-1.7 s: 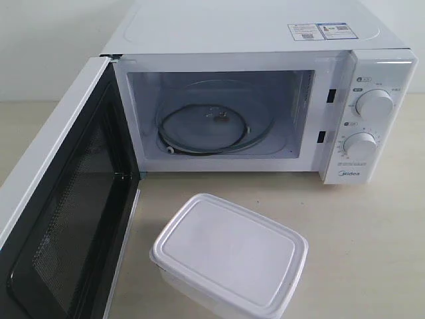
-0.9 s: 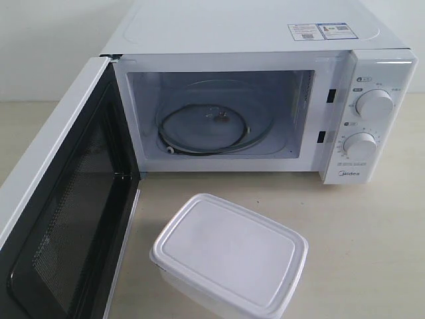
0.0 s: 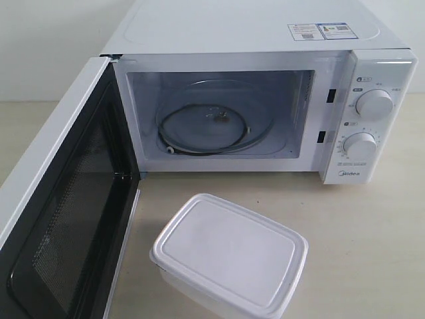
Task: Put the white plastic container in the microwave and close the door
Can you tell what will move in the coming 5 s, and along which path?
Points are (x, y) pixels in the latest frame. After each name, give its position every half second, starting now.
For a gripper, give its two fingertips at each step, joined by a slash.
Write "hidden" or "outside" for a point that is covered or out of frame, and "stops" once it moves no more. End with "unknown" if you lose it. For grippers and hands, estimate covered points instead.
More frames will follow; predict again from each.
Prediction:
white plastic container: (229, 259) (229, 259) (229, 259) (229, 259) (229, 259) (234, 249) (243, 230) (250, 220) (252, 216) stops
robot's right gripper: outside outside outside outside (276, 255)/(277, 255) outside (329, 248)/(329, 248) (282, 255)/(282, 255) (329, 262)/(329, 262) (299, 260)/(299, 260) (287, 234)/(287, 234)

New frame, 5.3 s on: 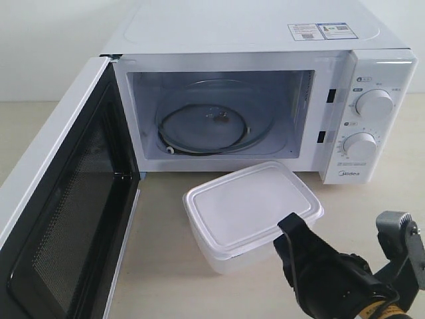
white plastic container: (252, 216) (252, 216) (252, 216) (252, 216) (252, 216) (252, 216) (252, 216) (250, 214) (245, 209) (220, 203) (209, 176)
robot's right gripper: (281, 239)/(282, 241) (291, 239)/(292, 242) (293, 249)/(295, 252) (293, 250)/(295, 253) (288, 235)/(318, 282) (278, 227)/(295, 277) (264, 201)/(280, 247) (257, 207)/(271, 242) (264, 219)/(269, 232) (236, 229)/(240, 234) (238, 184)/(240, 189)

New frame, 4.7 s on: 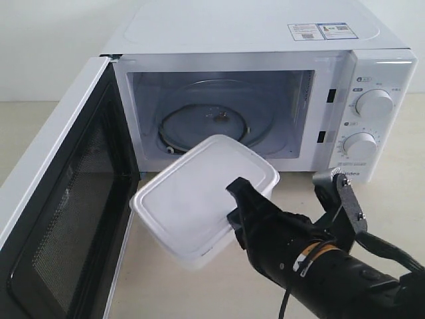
white plastic container: (205, 201) (212, 159) (217, 123) (211, 113) (208, 115) (206, 113) (204, 111) (204, 110) stops
robot's right gripper: (233, 214)/(237, 219) (220, 168)/(223, 173) (230, 131)/(231, 137) (220, 118)/(221, 122) (215, 116)/(219, 128) (191, 136)/(191, 136) (201, 131)/(201, 131) (181, 167)/(181, 167) (175, 127)/(176, 127) (184, 106)/(184, 106) (405, 53)/(405, 53)

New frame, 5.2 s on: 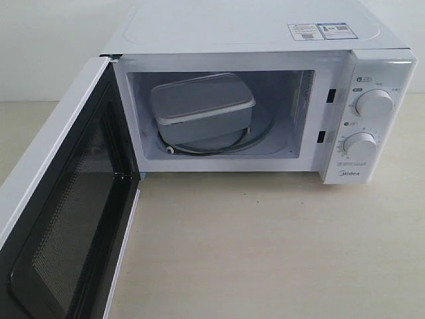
white microwave door: (68, 207) (68, 207) (68, 207) (68, 207) (68, 207) (68, 207) (68, 207) (68, 207) (88, 207) (180, 193) (232, 132)
robot's left gripper: outside outside outside outside outside outside outside outside outside (94, 147)/(95, 147) (162, 100)/(164, 100)

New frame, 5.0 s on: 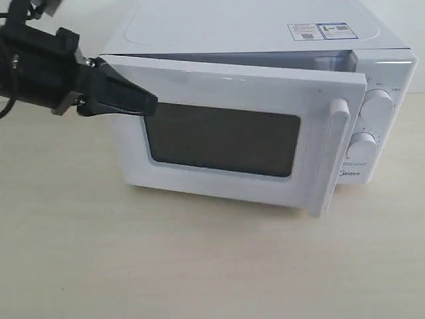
white microwave door: (232, 132) (229, 125) (229, 125) (229, 126) (229, 126) (229, 126) (229, 126) (229, 126) (229, 126) (228, 124) (226, 121)
robot's left gripper: (161, 102)/(162, 102) (175, 89)/(177, 89) (176, 92)/(177, 92) (135, 89)/(137, 90) (63, 133)/(65, 134) (43, 136)/(45, 137) stops
robot's right gripper: outside outside outside outside outside (379, 47)/(380, 47) (247, 148)/(248, 147) (281, 98)/(281, 98) (291, 74)/(292, 74) (307, 77)/(307, 77) (316, 83)/(317, 83)

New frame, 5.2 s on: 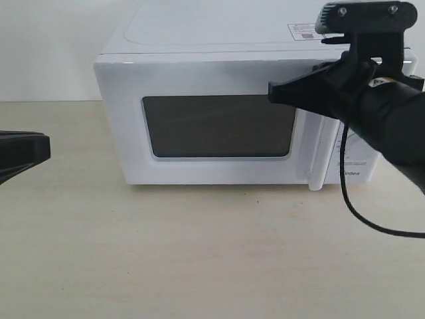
robot's left gripper: (45, 143)/(47, 145) (46, 146)/(48, 147) (47, 147)/(49, 148) (47, 147)/(49, 148) (47, 147)/(49, 148) (47, 147)/(49, 148) (47, 147)/(49, 148) (47, 147)/(49, 148) (47, 147)/(49, 148) outside outside
robot's right gripper: (319, 71)/(319, 71) (281, 88)/(281, 88) (309, 72)/(309, 72) outside outside outside outside outside stops

